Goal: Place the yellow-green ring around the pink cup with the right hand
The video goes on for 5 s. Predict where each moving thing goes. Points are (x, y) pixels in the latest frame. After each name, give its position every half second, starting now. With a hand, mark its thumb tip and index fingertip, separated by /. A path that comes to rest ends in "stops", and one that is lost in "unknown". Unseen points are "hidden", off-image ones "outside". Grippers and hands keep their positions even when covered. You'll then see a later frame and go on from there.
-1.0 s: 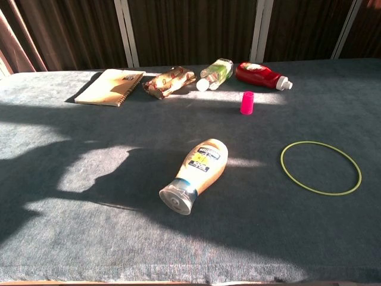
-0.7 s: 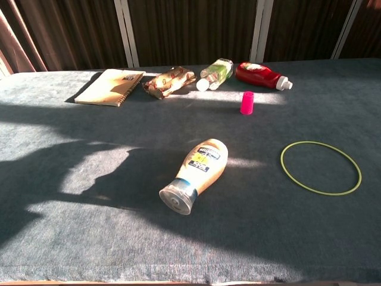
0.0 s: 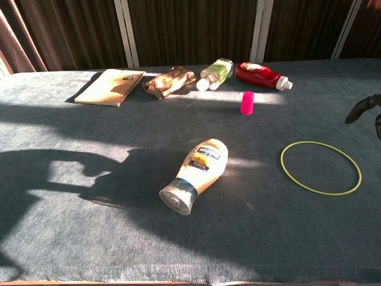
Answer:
yellow-green ring: (321, 168) (321, 168) (321, 168) (321, 168) (326, 171) (360, 142) (341, 100) (287, 82) (252, 88) (239, 94) (233, 102)
right robot hand: (380, 141)/(348, 122) (363, 189)/(354, 175) (360, 193)/(348, 178) (357, 199)/(348, 187) (358, 197)/(355, 191) (356, 184)/(356, 179) (329, 137)/(330, 132) (274, 108)/(275, 103) (237, 108)/(238, 104) (222, 113)/(224, 108) (218, 117)/(220, 111)

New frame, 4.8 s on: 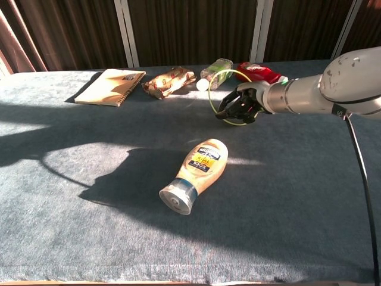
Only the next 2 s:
yellow-green ring: (235, 98) (230, 109) (227, 114) stops
right robot hand: (217, 116)/(220, 111) (218, 117)/(220, 111) (215, 118)/(213, 107) (268, 109)/(262, 87) outside

